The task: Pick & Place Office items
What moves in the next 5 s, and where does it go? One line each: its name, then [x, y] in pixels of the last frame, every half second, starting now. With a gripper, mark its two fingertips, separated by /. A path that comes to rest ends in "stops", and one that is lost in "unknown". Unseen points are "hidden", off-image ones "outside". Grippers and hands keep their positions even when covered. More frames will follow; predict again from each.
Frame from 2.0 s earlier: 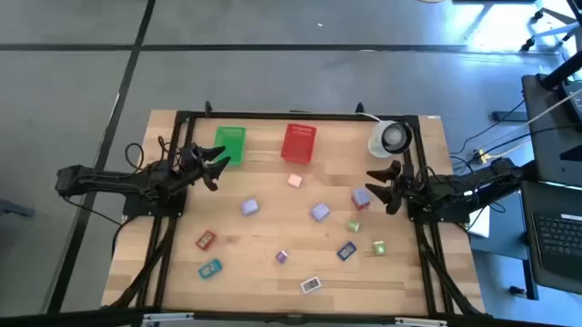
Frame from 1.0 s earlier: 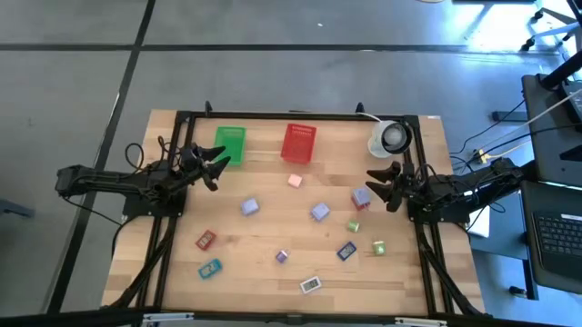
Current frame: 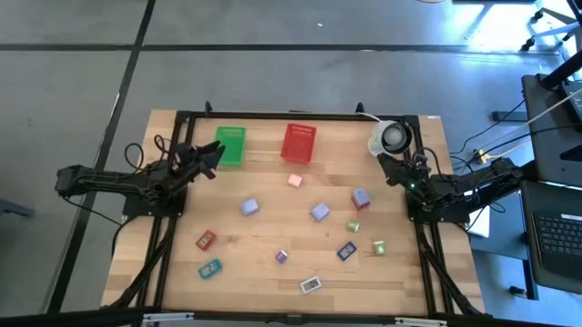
lavender block: [249, 207] [249, 207] [249, 207] [250, 207] [250, 207] [251, 207] hidden hidden [266, 153] hidden hidden
robot's left gripper: [221, 142]/[226, 146] [225, 140]/[232, 145] [253, 159]/[258, 168] [251, 189]/[254, 201] [246, 193]/[251, 204] [247, 198]/[252, 211] [247, 199]/[253, 214] [251, 200]/[255, 209] [263, 148]/[272, 155] [233, 122]/[244, 124] [225, 141]/[236, 143]

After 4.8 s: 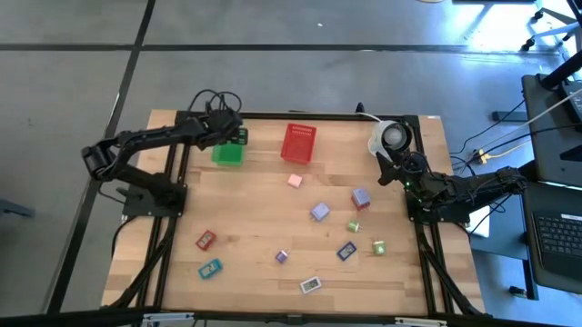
robot's left gripper: [223, 135]/[234, 136] [226, 148]/[237, 150] [226, 150]/[238, 151] [228, 142]/[241, 144] [256, 143]/[267, 148] [249, 189]/[258, 198] [225, 209]/[234, 220] [221, 203]/[229, 216] [212, 207]/[219, 219] [206, 217]/[216, 227] [205, 230]/[217, 237]

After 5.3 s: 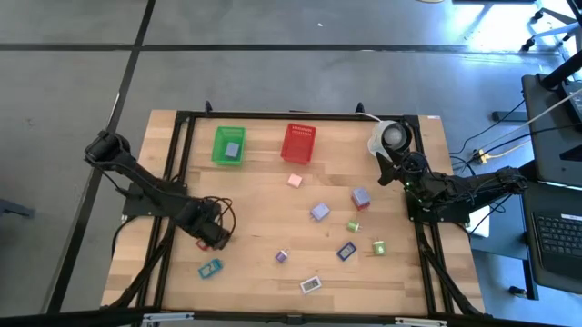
small red box with label: [206, 240] hidden hidden hidden hidden hidden hidden [289, 135] [294, 131] [300, 128] [300, 127]
robot's left gripper: [202, 230]/[215, 238] [201, 229]/[215, 238] [202, 230]/[215, 238] [205, 232]/[214, 237] [207, 231]/[214, 236] [233, 196]/[240, 201] [273, 150]/[279, 156] [291, 129]/[296, 135] [300, 127]/[304, 131] [302, 125]/[306, 127] [303, 123]/[306, 124]
robot's right gripper: [377, 153]/[386, 148] [377, 153]/[386, 148] [377, 153]/[386, 148] [377, 153]/[386, 148] [377, 153]/[386, 148] [377, 153]/[386, 148] [377, 153]/[386, 148] [375, 154]/[379, 153] [376, 153]/[380, 152] [382, 149]/[384, 141] [347, 153]/[357, 139]

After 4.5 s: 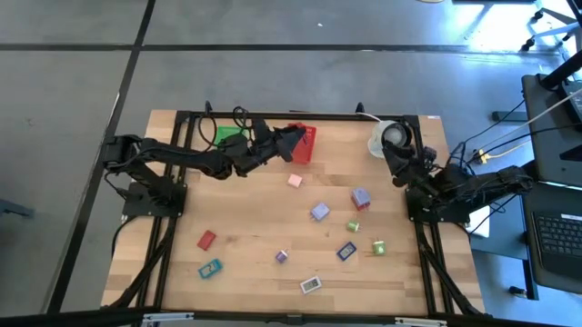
small red box with label: [300, 128] [300, 127] [301, 126] [301, 124] [301, 124] [303, 130] [306, 134] hidden hidden hidden [303, 149]
robot's left gripper: [302, 125]/[306, 127] [303, 123]/[306, 124] [302, 122]/[305, 123] [303, 124]/[306, 125] [303, 120]/[305, 121] [301, 117]/[305, 118] [293, 103]/[300, 106] [306, 121]/[307, 123] [309, 128]/[308, 130] [309, 138]/[311, 140] [299, 136]/[305, 137]
robot's right gripper: [382, 149]/[384, 141] [347, 153]/[357, 139] [309, 148]/[319, 132] [300, 142]/[311, 127] [305, 136]/[308, 131] [304, 138]/[307, 133] [310, 144]/[313, 140] [302, 156]/[305, 154] [300, 152]/[303, 149] [302, 153]/[305, 151] [305, 155]/[308, 153]

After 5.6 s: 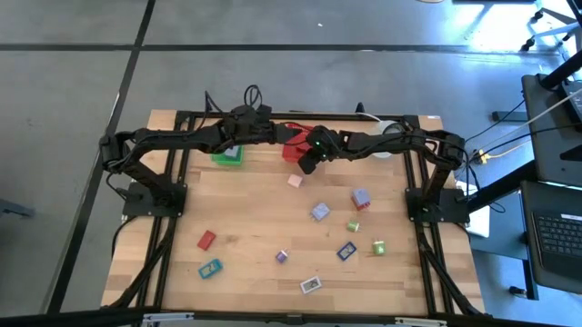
lavender block: [361, 196] [361, 196] [361, 196] [361, 196] [361, 196] [361, 196] hidden [343, 180] stops
small red box: [360, 202] [360, 202] [360, 202] [360, 202] [360, 202] [360, 201] [361, 201] [361, 203] [361, 202] [349, 173] [334, 145]
robot's left gripper: [295, 131]/[302, 131] [295, 131]/[302, 131] [289, 130]/[296, 130] [280, 120]/[287, 121] [276, 122]/[283, 124] [276, 123]/[284, 126] [276, 123]/[284, 125] [277, 125]/[285, 127] [277, 125]/[285, 127] [278, 125]/[285, 127] [284, 122]/[291, 125]
robot's right gripper: [306, 154]/[309, 152] [304, 156]/[310, 150] [316, 160]/[324, 151] [357, 174]/[364, 165] [360, 184]/[370, 178] [355, 202]/[370, 193] [354, 203]/[368, 195] [350, 205]/[363, 198] [354, 202]/[363, 197] [338, 182]/[346, 175] [326, 144]/[334, 133]

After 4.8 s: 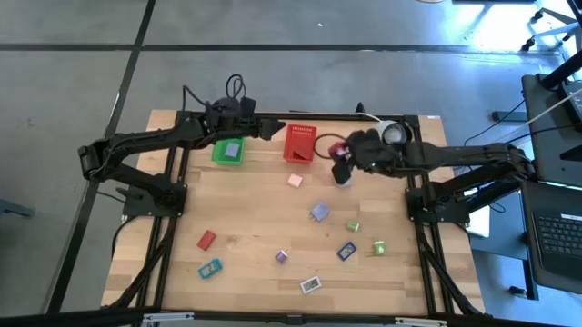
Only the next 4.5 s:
small red box: [339, 151] [327, 136] [323, 144] [322, 123] [308, 116] [299, 116] [297, 114] [297, 114] [314, 125] [318, 149]
robot's left gripper: [279, 122]/[286, 124] [292, 124]/[296, 134] [294, 126]/[299, 143] [291, 126]/[300, 140] [291, 118]/[303, 131] [292, 113]/[303, 125] [292, 113]/[302, 121] [295, 116]/[301, 122] [297, 137]/[305, 145] [304, 153]/[311, 152]
robot's right gripper: [331, 152]/[339, 144] [320, 141]/[327, 129] [316, 151]/[320, 137] [318, 120]/[326, 111] [299, 116]/[306, 108] [292, 118]/[298, 108] [292, 118]/[298, 108] [291, 119]/[298, 108] [308, 133]/[314, 121] [312, 158]/[315, 145]

